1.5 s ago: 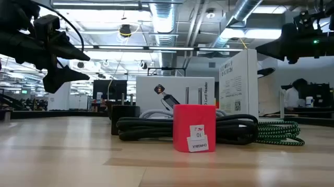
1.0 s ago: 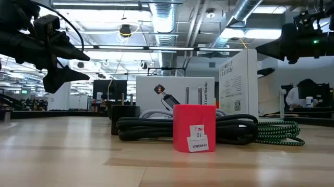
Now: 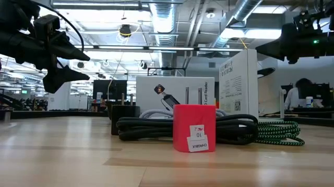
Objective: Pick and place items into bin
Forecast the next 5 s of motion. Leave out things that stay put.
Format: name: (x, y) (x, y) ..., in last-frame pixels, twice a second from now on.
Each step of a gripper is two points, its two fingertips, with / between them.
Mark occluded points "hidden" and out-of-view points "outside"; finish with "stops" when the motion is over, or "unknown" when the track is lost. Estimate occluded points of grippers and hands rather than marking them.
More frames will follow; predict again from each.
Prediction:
robot's right gripper: (255, 50)/(256, 51) (255, 50)/(256, 51) (255, 51)/(256, 51) (255, 51)/(256, 51) (258, 35)/(258, 37) (259, 20)/(258, 23) outside/(254, 6) outside/(240, 3) (248, 9)/(252, 16) (251, 28)/(259, 35) (255, 32)/(266, 39)

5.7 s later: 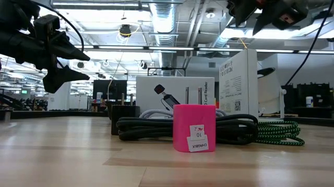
robot's right gripper: (238, 27)/(252, 36) (227, 15)/(242, 26) (236, 8)/(251, 16) (228, 7)/(241, 16) (222, 25)/(237, 35) (223, 33)/(244, 44) (219, 38)/(241, 47) (218, 39)/(240, 48) (218, 44)/(240, 52) (218, 48)/(239, 56) (222, 62)/(243, 67)

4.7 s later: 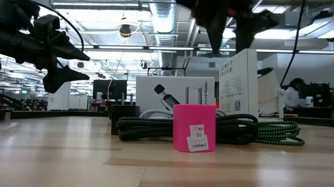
white card reader box with QR code: (239, 91) (239, 91) (239, 91) (239, 91) (240, 91) (241, 91) (241, 85) (240, 75) (238, 65) (224, 63) (217, 59)
robot's right gripper: (218, 54)/(240, 61) (225, 67)/(246, 72) (226, 67)/(244, 71) (229, 68)/(242, 71) (231, 68)/(240, 70) (233, 68)/(239, 70) (234, 68)/(240, 70) (243, 67)/(249, 68) (239, 45)/(244, 45) (218, 44)/(223, 45) (215, 41)/(218, 42)

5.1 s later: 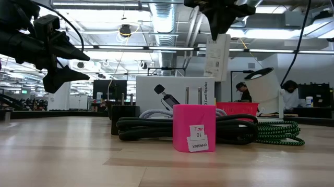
white card reader box with QR code: (217, 58) (219, 62) (231, 74) (239, 83) (232, 83) (231, 83) (231, 83) (230, 83) (229, 86) (231, 98) (234, 102)
robot's right gripper: (215, 41)/(219, 41) (216, 48)/(220, 49) (226, 61)/(229, 62) (233, 68)/(237, 68) (226, 69)/(230, 69) (226, 69)/(229, 69) (226, 69)/(229, 69) (224, 69)/(228, 69) (224, 70)/(227, 70) (222, 70)/(232, 71) (222, 71)/(232, 71)

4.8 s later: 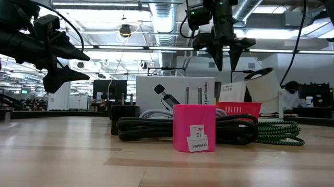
white card reader box with QR code: (231, 100) (238, 105) (242, 108) stops
robot's right gripper: (221, 71)/(232, 71) (223, 71)/(232, 71) (231, 66)/(239, 66) (236, 55)/(238, 57) (204, 36)/(203, 42) (198, 41)/(198, 49) (189, 39)/(190, 49) (180, 53)/(180, 61) (175, 59)/(175, 67) stops

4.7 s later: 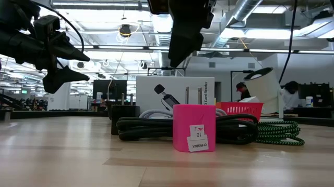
white card reader box with product picture: (175, 102) (175, 102) (175, 102) (175, 102) (175, 102) (175, 102) (177, 100) (180, 90) (183, 60) (193, 56) (202, 52)
robot's right gripper: (172, 60)/(173, 67) (173, 59)/(174, 66) (172, 65)/(173, 72) (174, 69)/(175, 76) (176, 90)/(177, 94) (176, 92)/(176, 93) (176, 92)/(176, 93) (180, 80)/(181, 82) (183, 49)/(184, 51) (204, 48)/(206, 49) (200, 47)/(202, 47)

